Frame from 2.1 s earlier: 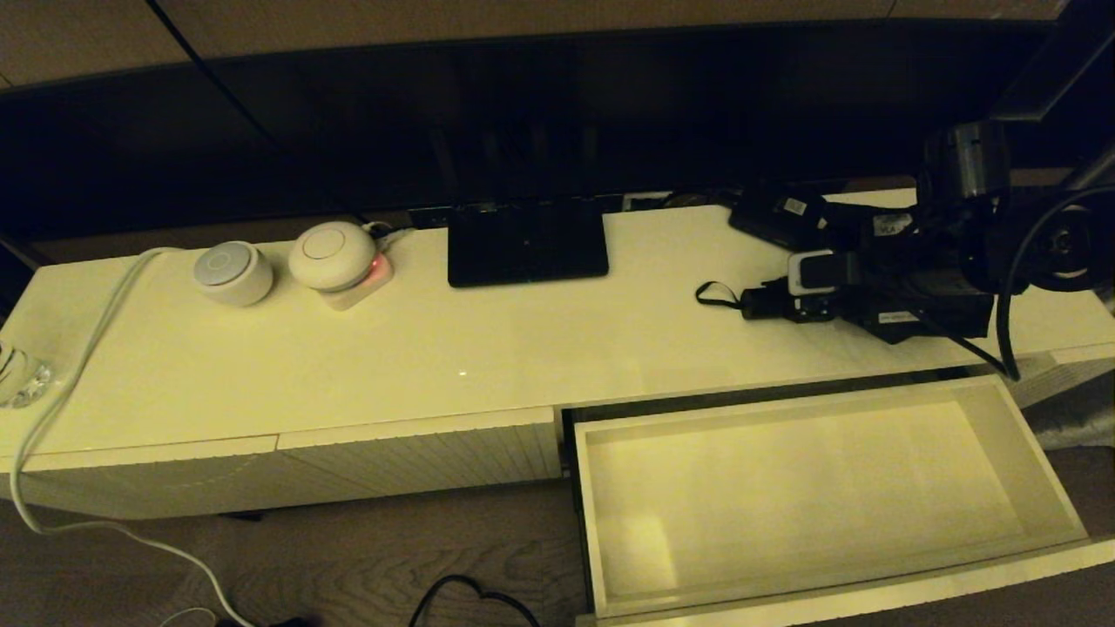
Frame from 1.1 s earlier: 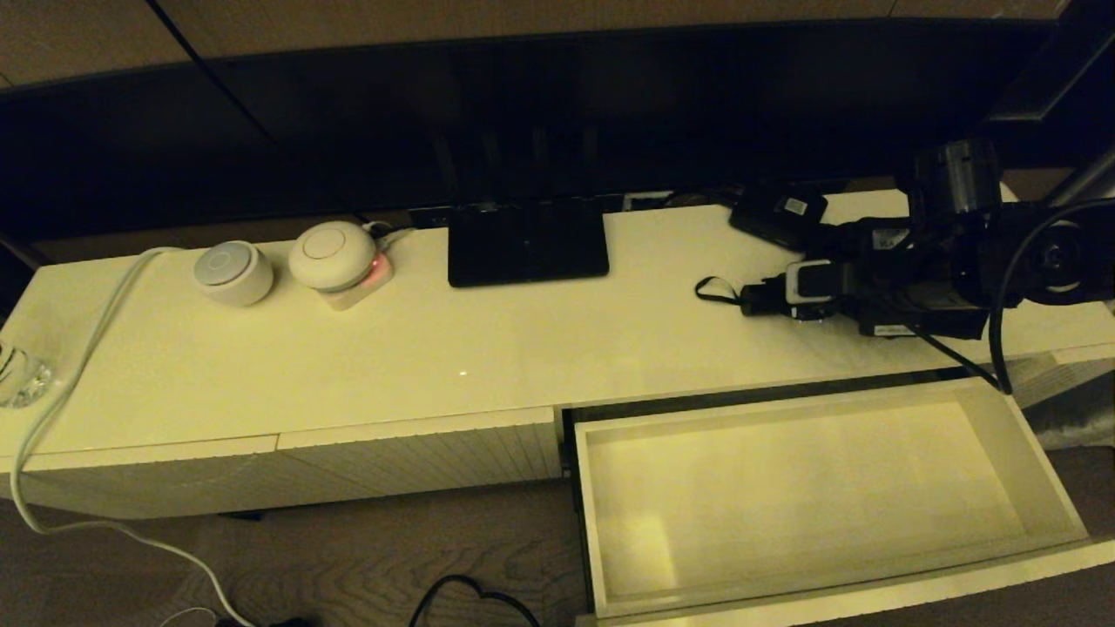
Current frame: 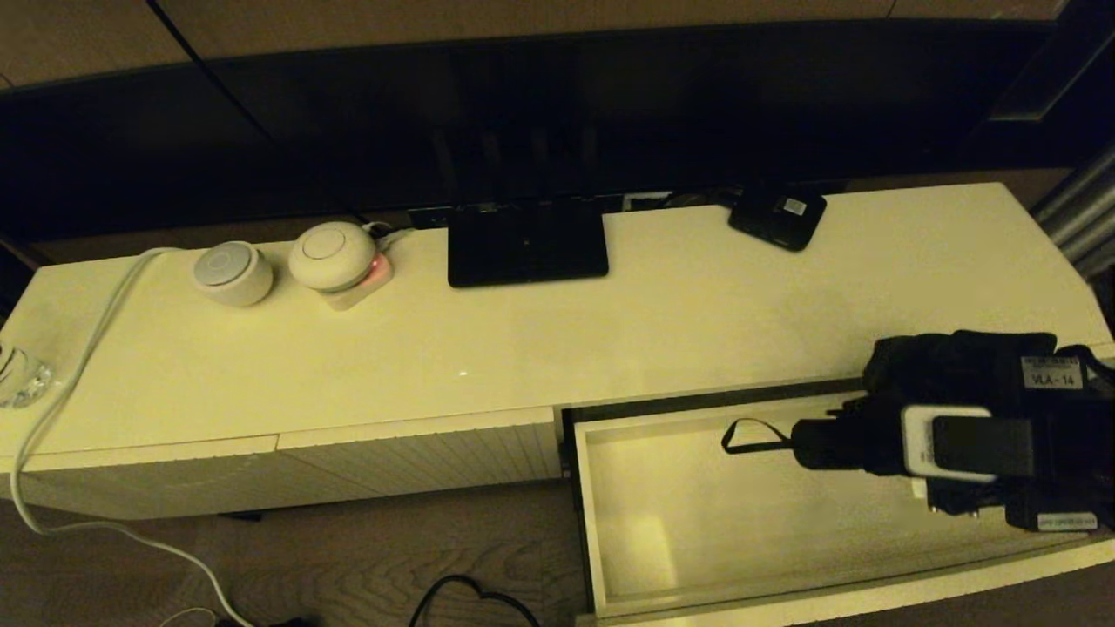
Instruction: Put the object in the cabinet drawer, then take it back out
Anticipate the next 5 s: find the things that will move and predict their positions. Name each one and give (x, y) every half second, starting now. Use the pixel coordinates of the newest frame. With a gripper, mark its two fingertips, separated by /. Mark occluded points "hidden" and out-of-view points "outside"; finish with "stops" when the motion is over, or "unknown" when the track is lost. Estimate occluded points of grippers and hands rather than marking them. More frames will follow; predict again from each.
black folded umbrella: (958, 425) (911, 474) (868, 478) (857, 495) (840, 503) (840, 503) (840, 503) (840, 503) (840, 503) (834, 489) (824, 458)
white cabinet drawer: (822, 500) (822, 500) (822, 500) (822, 500) (822, 500) (822, 500) (822, 500) (822, 500) (822, 500) (817, 488) (808, 460)
robot's right gripper: (942, 459)/(940, 408) (889, 508)/(887, 461) (847, 506)/(846, 464) (852, 534)/(847, 476) (871, 512)/(870, 423) (961, 598)/(949, 535) outside outside outside (852, 606)/(852, 604) (837, 561)/(837, 559)

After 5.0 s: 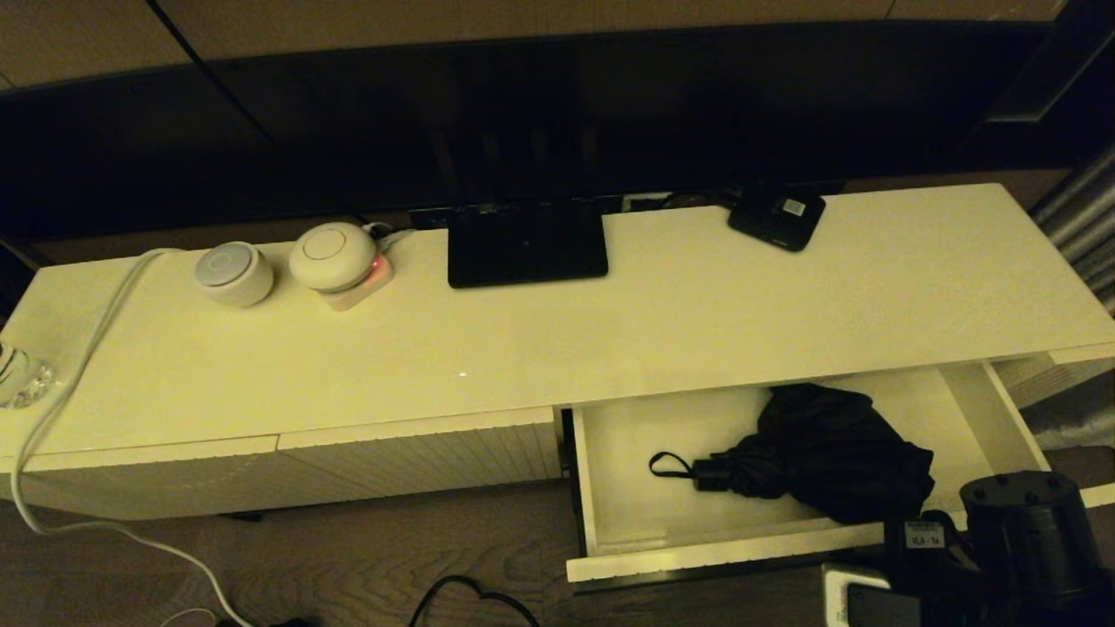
black folded umbrella: (824, 458) (810, 422) (800, 397) (791, 371) (785, 354) stops
white cabinet drawer: (808, 460) (796, 425) (788, 402) (780, 378) (775, 362) stops
robot's right gripper: (837, 561)/(837, 559) (823, 508)/(823, 506) (812, 469)/(813, 467) (800, 431)/(800, 429) (796, 411)/(797, 409) (834, 456)/(835, 454) (953, 609)/(952, 606) outside/(942, 602) outside/(862, 545) (842, 613)/(818, 520) (818, 589)/(798, 498)

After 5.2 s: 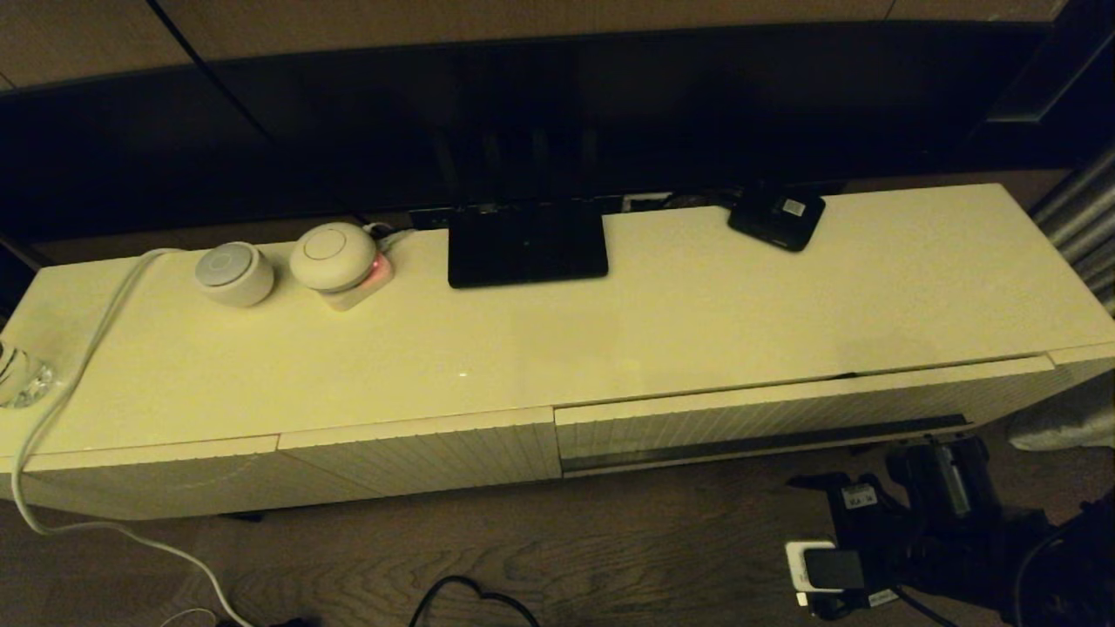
black folded umbrella: (784, 350) (784, 350) (784, 350) (784, 350) (784, 350) (784, 350) (786, 355) (797, 384) (807, 413) stops
white cabinet drawer: (773, 359) (773, 359) (773, 359) (773, 359) (773, 359) (774, 359) (775, 364) (785, 391) (794, 418) stops
robot's right gripper: (809, 576)/(792, 487) (811, 553)/(800, 467) (808, 537)/(797, 454) (793, 515)/(786, 437) (782, 499)/(777, 424) (789, 514)/(781, 439) (796, 551)/(784, 470) (807, 590)/(790, 503) outside/(808, 545) (829, 618)/(811, 520) (867, 588)/(859, 525)

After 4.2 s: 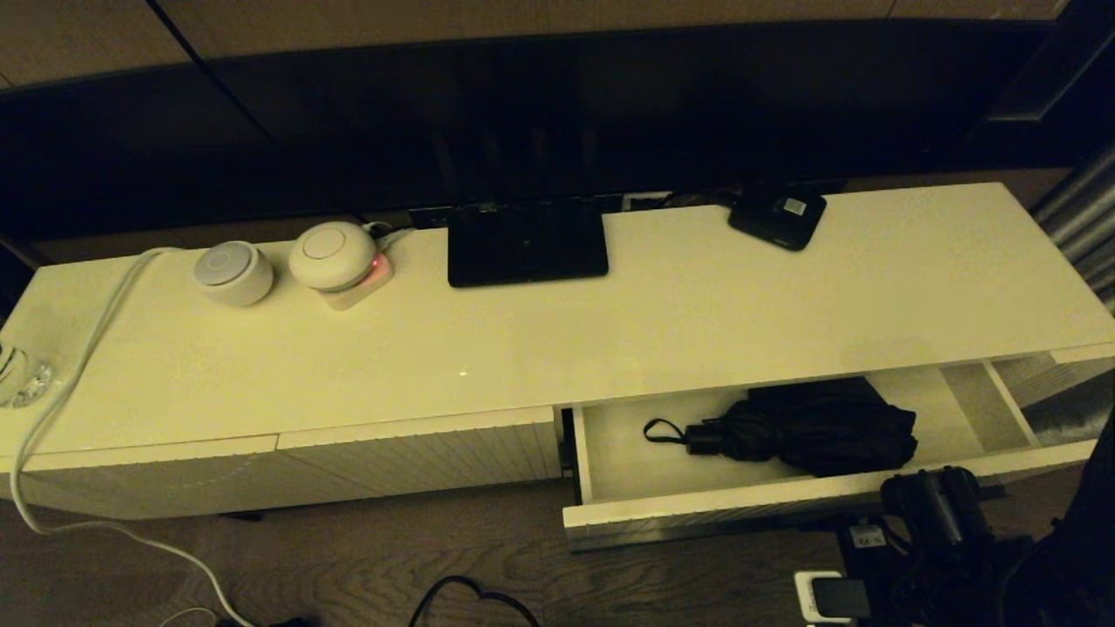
robot's right gripper: outside/(809, 543) (837, 609)/(822, 509) (897, 594)/(892, 553) (1002, 591)/(1003, 589) (1015, 543)/(1017, 542) (918, 491)/(920, 491) (849, 455)/(851, 455) (836, 436)/(838, 437) (831, 446)/(833, 446) (827, 471)/(829, 472) (840, 500)/(842, 500)

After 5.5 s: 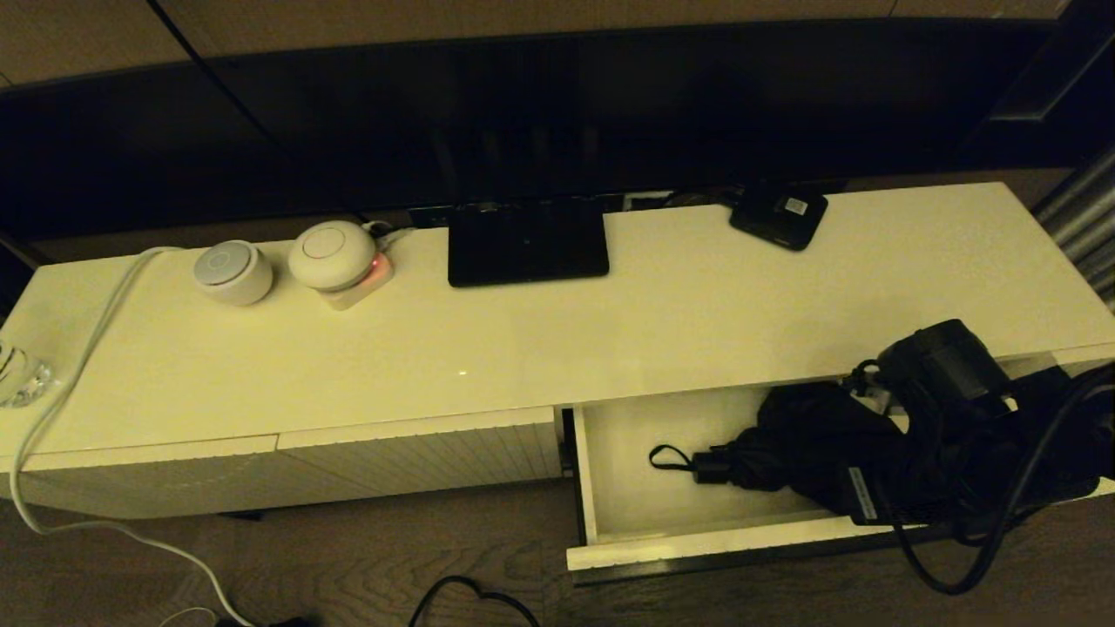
black folded umbrella: (822, 453) (827, 468) (832, 484) (837, 495) stops
white cabinet drawer: (808, 455) (812, 468) (815, 482) (819, 493) stops
robot's right gripper: (854, 527)/(856, 527) (869, 551)/(871, 551) (880, 590)/(882, 590) (892, 614)/(894, 614) (880, 552)/(882, 552) (932, 541)/(934, 540) (928, 545)/(928, 543) (936, 549)/(936, 546) (939, 566)/(926, 534) (945, 587)/(911, 505) (945, 570)/(910, 476)

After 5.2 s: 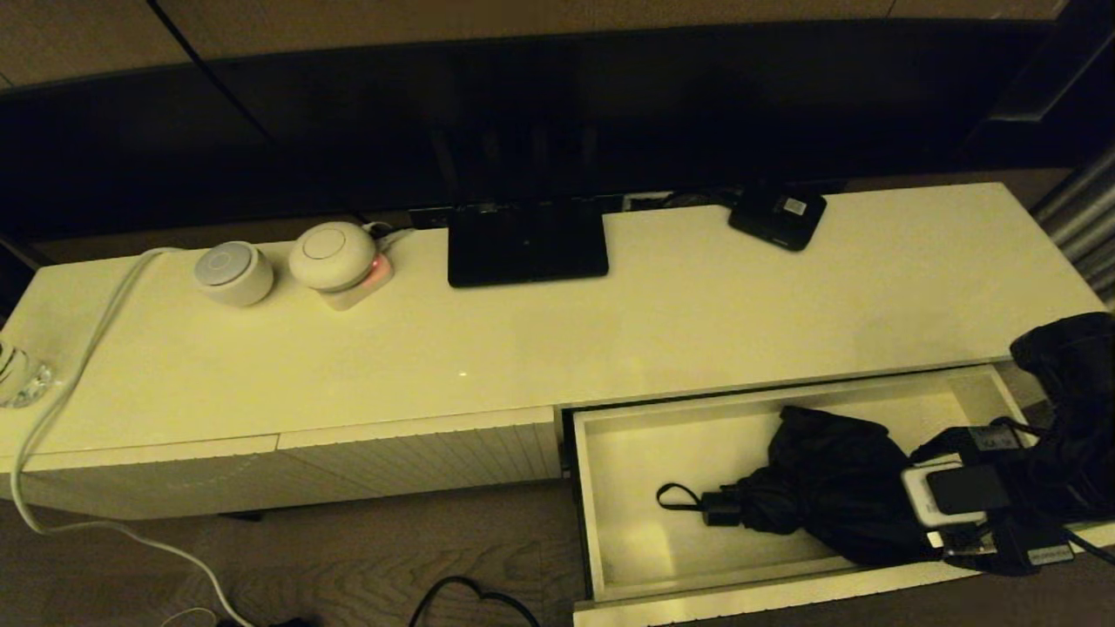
black folded umbrella: (836, 493) (836, 493) (836, 493) (836, 493) (836, 493) (836, 493) (836, 493) (835, 492) (833, 489) (836, 479) (850, 462)
robot's right gripper: (951, 563)/(914, 465) (994, 590)/(942, 475) (939, 548)/(901, 449) (911, 522)/(880, 430) (884, 516)/(859, 429) (869, 512)/(847, 429) (867, 522)/(844, 439) (860, 509)/(846, 458) (856, 490)/(852, 476) (864, 477)/(863, 474) (890, 451)/(889, 447)

